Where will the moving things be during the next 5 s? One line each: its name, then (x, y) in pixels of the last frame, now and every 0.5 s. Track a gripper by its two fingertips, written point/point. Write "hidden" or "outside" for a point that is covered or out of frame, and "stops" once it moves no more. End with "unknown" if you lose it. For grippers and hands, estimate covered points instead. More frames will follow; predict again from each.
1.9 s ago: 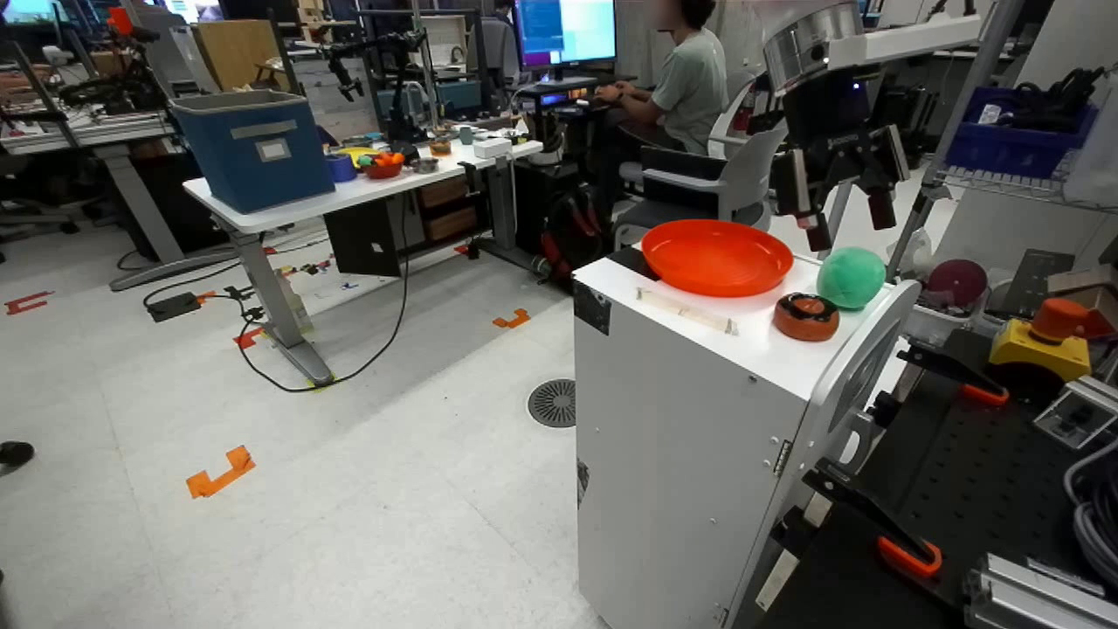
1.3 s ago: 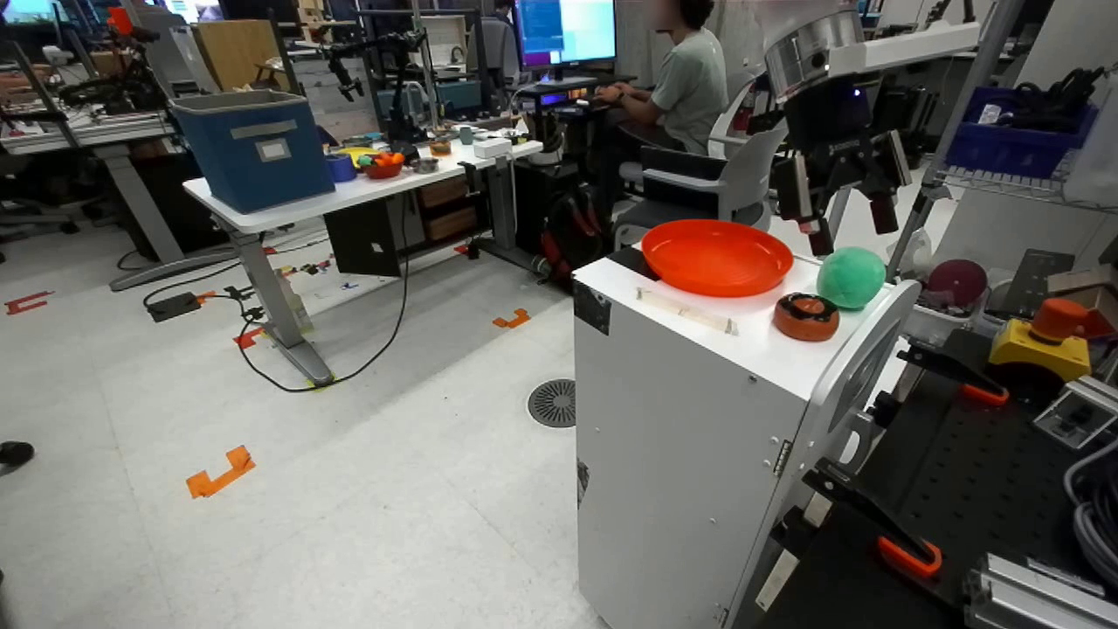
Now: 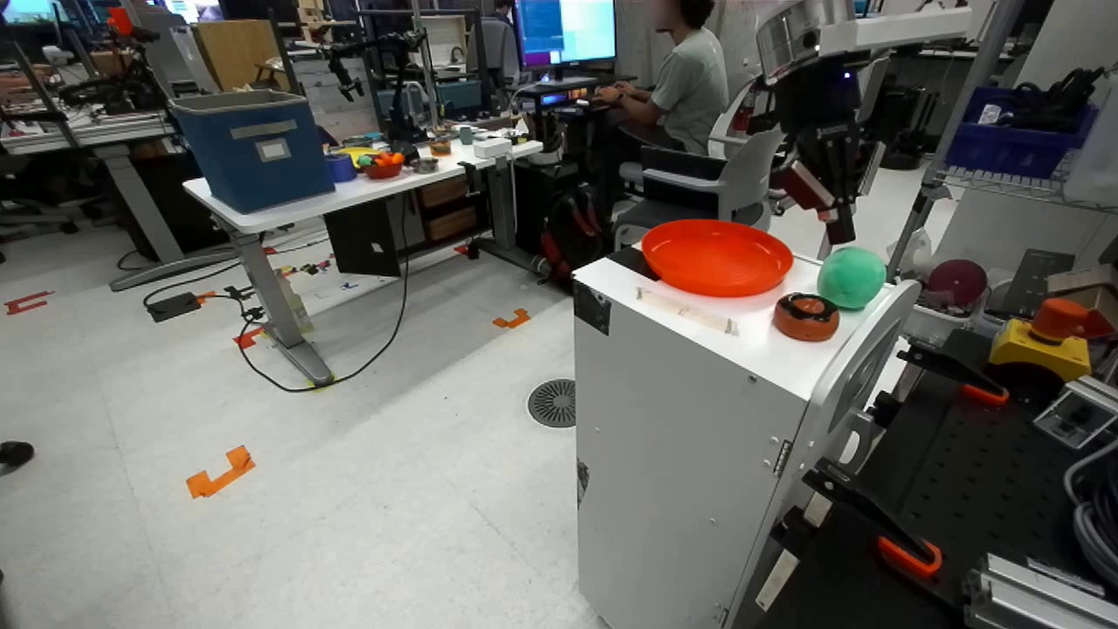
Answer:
gripper: (842, 243)/(842, 243) (852, 238)/(827, 245) (866, 223)/(809, 240) (868, 235)/(810, 253) (869, 248)/(813, 267) (863, 250)/(813, 266) (845, 262)/(826, 267) (833, 261)/(831, 262) (843, 257)/(820, 264) (856, 245)/(801, 259) (854, 245)/(796, 259)

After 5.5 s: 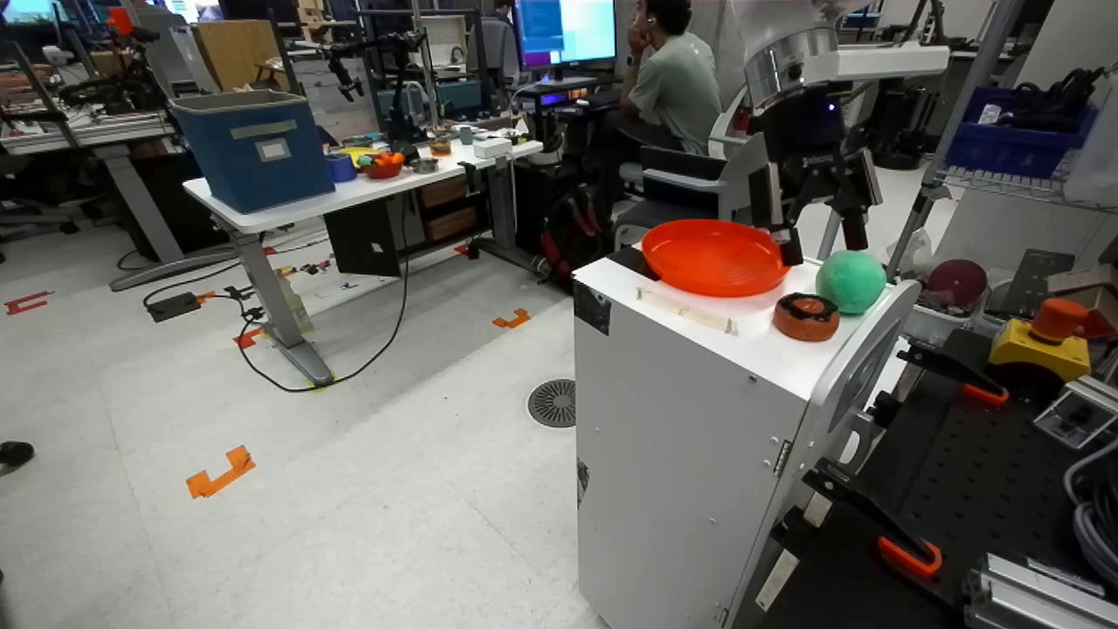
gripper: (854, 252)/(796, 266) (855, 256)/(796, 270) (854, 260)/(796, 275) (859, 281)/(801, 298) (858, 286)/(804, 302) (841, 301)/(818, 307) stops

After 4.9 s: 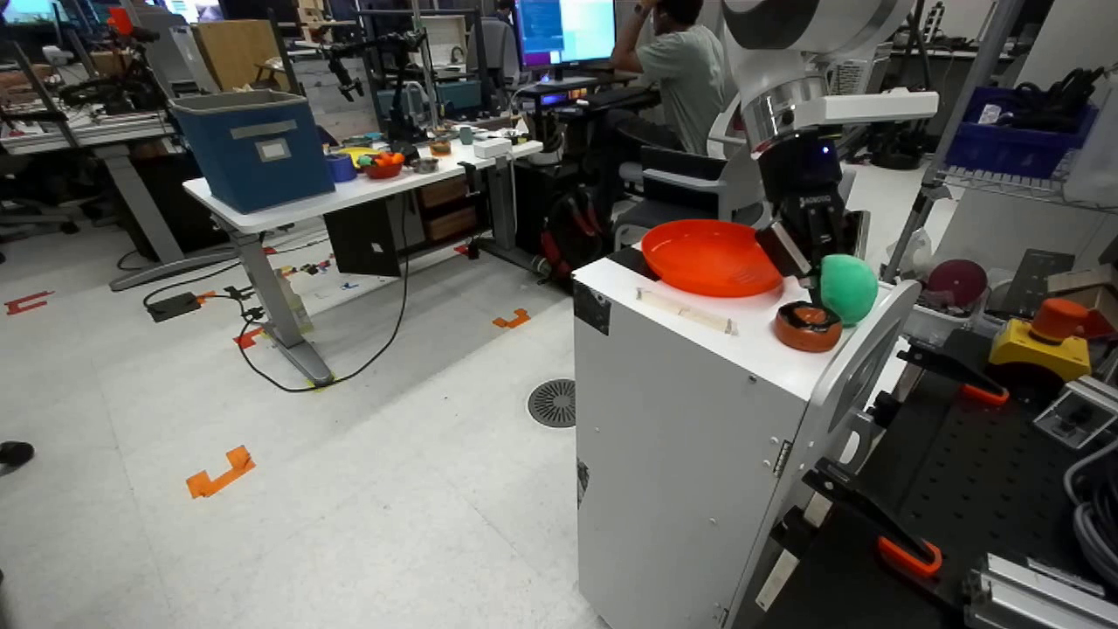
green soft ball: (845, 290) (845, 289) (844, 287) (843, 260) (843, 236) (850, 224) (853, 225) (858, 233) (865, 251) (864, 253) (858, 246)
gripper: (837, 307)/(824, 310) (836, 307)/(824, 310) (835, 305)/(822, 308) (829, 281)/(816, 284) (830, 255)/(817, 257) (840, 245)/(826, 246) (840, 244)/(825, 246) (848, 254)/(833, 256) (855, 271)/(840, 274) stops

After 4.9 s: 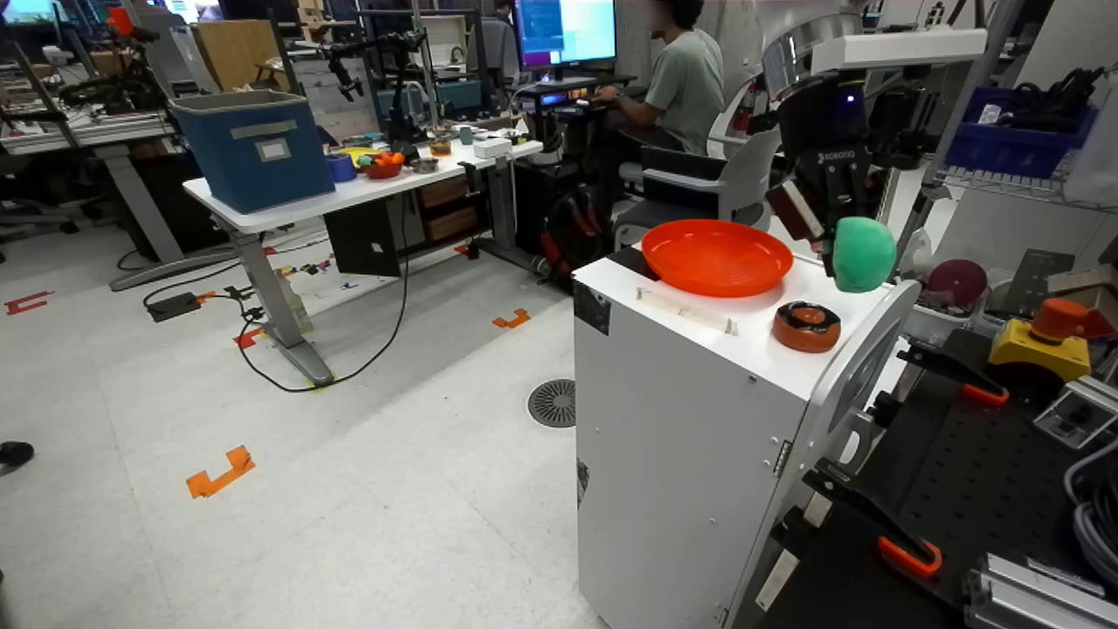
green soft ball: (863, 253) (843, 227) (831, 212) (817, 181) (818, 174) (819, 178) (817, 187) (816, 196) (771, 243) (715, 300) hidden
gripper: (852, 274)/(837, 277) (832, 248)/(818, 250) (820, 233)/(805, 235) (799, 202)/(784, 203) (803, 194)/(789, 196) (800, 196)/(786, 199) (797, 203)/(783, 206) (799, 214)/(784, 218) (816, 209)/(764, 222) (822, 202)/(756, 217) (826, 203)/(759, 219)

